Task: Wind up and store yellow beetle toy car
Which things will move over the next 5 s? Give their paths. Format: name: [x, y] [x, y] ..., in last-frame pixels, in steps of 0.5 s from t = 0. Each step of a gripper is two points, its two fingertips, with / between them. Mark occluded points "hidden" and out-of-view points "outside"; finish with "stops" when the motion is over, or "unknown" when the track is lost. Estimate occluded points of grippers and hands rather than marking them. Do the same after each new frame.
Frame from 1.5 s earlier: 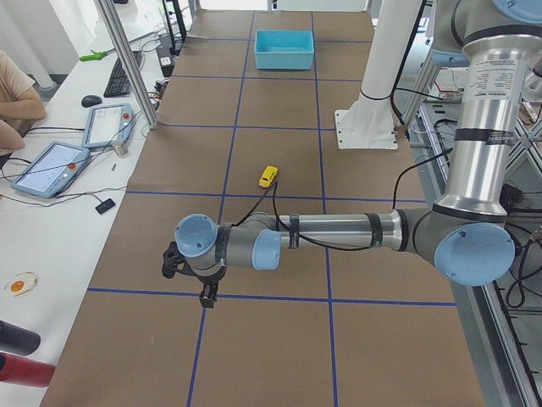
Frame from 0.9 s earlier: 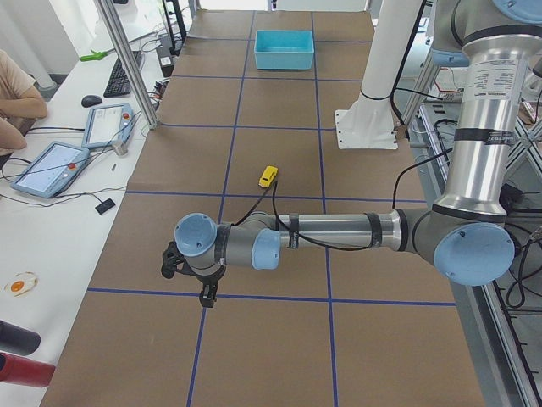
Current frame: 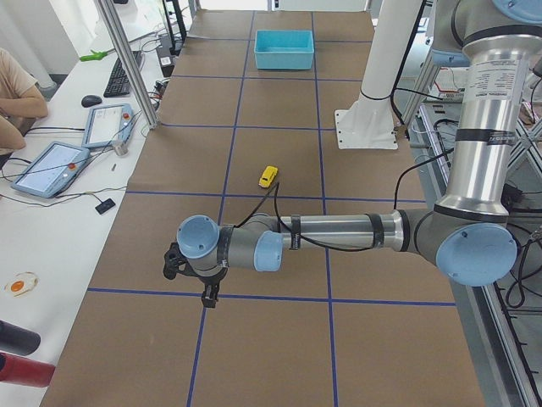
robot's left gripper: [215, 298]/[221, 267] [197, 259]/[209, 231] [212, 205]/[229, 185] [245, 163]/[265, 153] [270, 150]/[291, 146] [274, 151]/[296, 153] [275, 155]/[295, 160] [267, 159]/[286, 165] [260, 161]/[279, 168] [258, 164]/[276, 171] [258, 165]/[275, 172]

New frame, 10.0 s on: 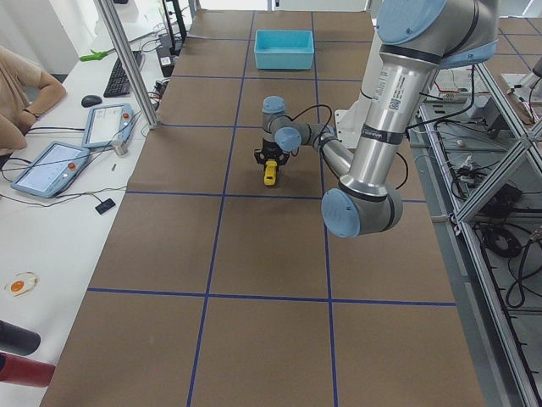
yellow beetle toy car: [270, 173] [270, 175] [270, 176] [270, 178] [271, 180] [272, 182] stops
robot's left gripper: [266, 170]/[277, 171] [265, 172]/[276, 172] [265, 173]/[276, 173] [266, 175]/[277, 175] [266, 177]/[278, 178] stops

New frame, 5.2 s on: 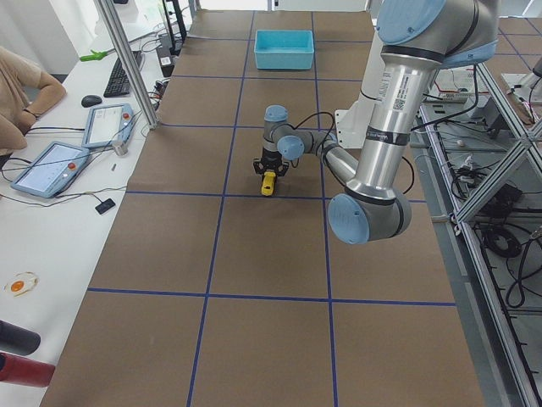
robot's left gripper: [264, 180]/[275, 182] [263, 181]/[275, 182] [263, 181]/[275, 183] [264, 184]/[275, 185] [265, 186]/[276, 187] [265, 188]/[276, 189] [265, 190]/[276, 192] [265, 192]/[276, 193] [265, 193]/[277, 195] [259, 191]/[280, 194] [259, 190]/[280, 193]

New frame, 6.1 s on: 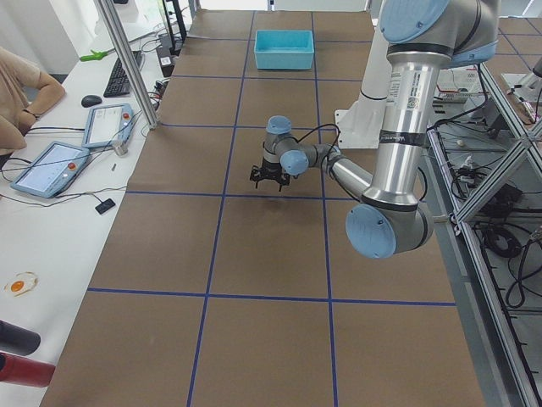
robot's left gripper: [257, 187]/[279, 190] [257, 187]/[279, 190] [256, 187]/[278, 190] [248, 191]/[271, 191] [229, 212]/[253, 206] [217, 240]/[241, 225] [217, 275]/[237, 251] [221, 295]/[235, 265] [221, 297]/[229, 265] stops
robot's right gripper: [274, 7]/[274, 2] [271, 8]/[271, 2] [264, 6]/[262, 0] [257, 3]/outside [253, 5]/outside [251, 13]/[244, 7] [253, 28]/[242, 23] [253, 42]/[240, 38] [250, 47]/[236, 42] [244, 48]/[230, 43] [246, 62]/[231, 59]

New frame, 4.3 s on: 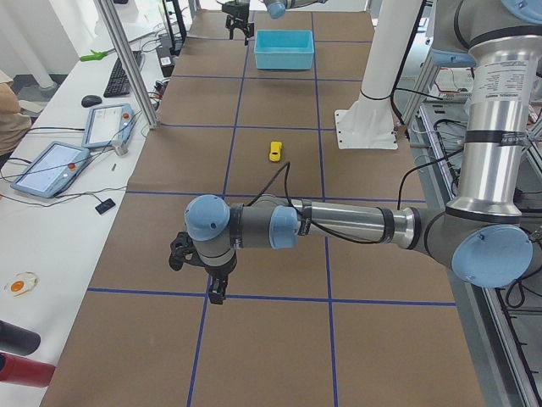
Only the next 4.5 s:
robot's right gripper: [247, 47]/[234, 42] [244, 55]/[229, 51] [252, 76]/[235, 73] [265, 101]/[246, 97] [276, 127]/[257, 123] [283, 140]/[264, 137] [287, 146]/[268, 143] [288, 149]/[269, 147] [287, 152]/[268, 149] [282, 152]/[272, 151]

